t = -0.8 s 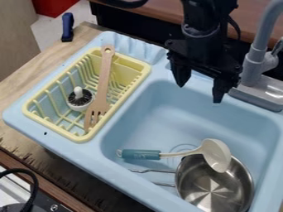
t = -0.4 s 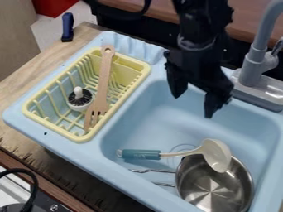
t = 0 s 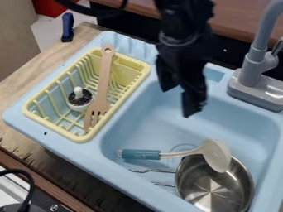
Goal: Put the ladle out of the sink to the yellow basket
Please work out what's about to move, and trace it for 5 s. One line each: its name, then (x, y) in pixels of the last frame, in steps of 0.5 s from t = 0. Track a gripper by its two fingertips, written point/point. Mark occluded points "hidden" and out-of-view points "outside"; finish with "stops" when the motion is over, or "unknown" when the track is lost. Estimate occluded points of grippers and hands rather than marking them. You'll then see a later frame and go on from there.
white ladle with teal handle: (179, 154) (179, 154) (179, 154) (179, 154) (179, 154) (181, 153) (183, 146) (182, 139) (182, 134) (176, 107) (164, 89)
steel pan with wire handle: (209, 182) (209, 182) (209, 182) (209, 182) (209, 182) (209, 182) (211, 178) (213, 175) stops
black robot gripper: (165, 92)/(187, 117) (148, 105)/(157, 130) (145, 115)/(153, 140) (143, 125)/(149, 149) (141, 137)/(145, 158) (142, 149)/(144, 164) (143, 157)/(144, 168) (139, 155)/(140, 165) (137, 151)/(137, 162) (137, 128)/(141, 138) (129, 112)/(134, 121)

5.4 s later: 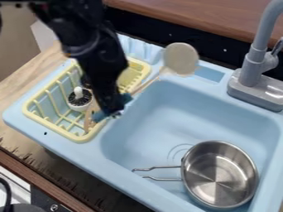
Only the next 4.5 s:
white ladle with teal handle: (146, 85) (128, 74) (124, 77) (115, 92) (108, 103) (104, 108) stops
wooden fork spatula: (101, 92) (101, 92) (101, 92) (101, 92) (101, 92) (99, 92) (95, 93) stops
black robot gripper: (111, 108)/(116, 117) (94, 92)/(99, 101) (93, 92)/(98, 101) (79, 109)/(81, 119) (68, 115)/(69, 127) (63, 104)/(64, 123) (71, 98)/(76, 120) (96, 90)/(109, 114) (121, 83)/(142, 107) (141, 77)/(169, 102)

